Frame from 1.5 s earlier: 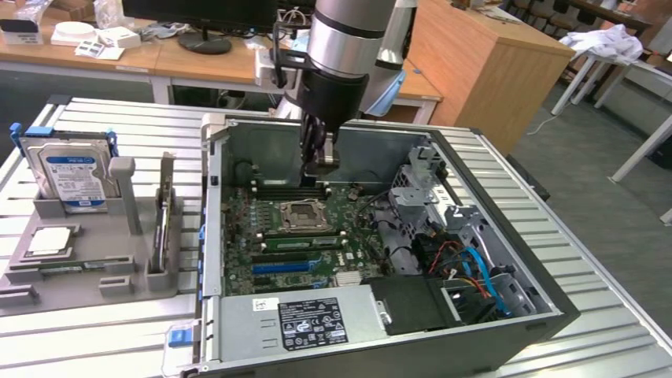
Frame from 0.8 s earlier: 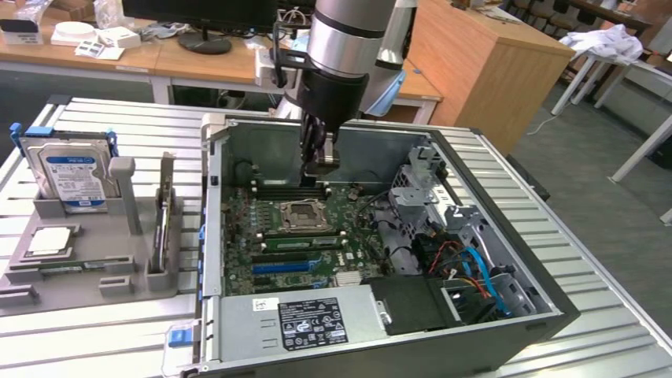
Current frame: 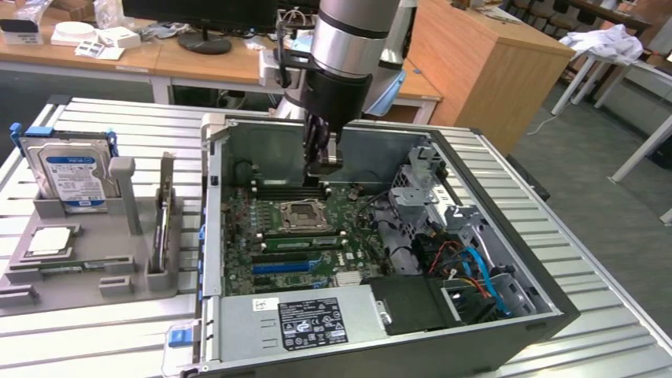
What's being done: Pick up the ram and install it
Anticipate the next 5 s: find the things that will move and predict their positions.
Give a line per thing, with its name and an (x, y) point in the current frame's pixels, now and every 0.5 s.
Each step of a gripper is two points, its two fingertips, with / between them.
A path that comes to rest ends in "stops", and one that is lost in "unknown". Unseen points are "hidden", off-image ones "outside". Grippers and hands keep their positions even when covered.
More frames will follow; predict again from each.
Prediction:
gripper: (309, 184)/(309, 184) (314, 184)/(314, 184) (318, 184)/(318, 184) (322, 184)/(322, 184) (325, 184)/(325, 184) stops

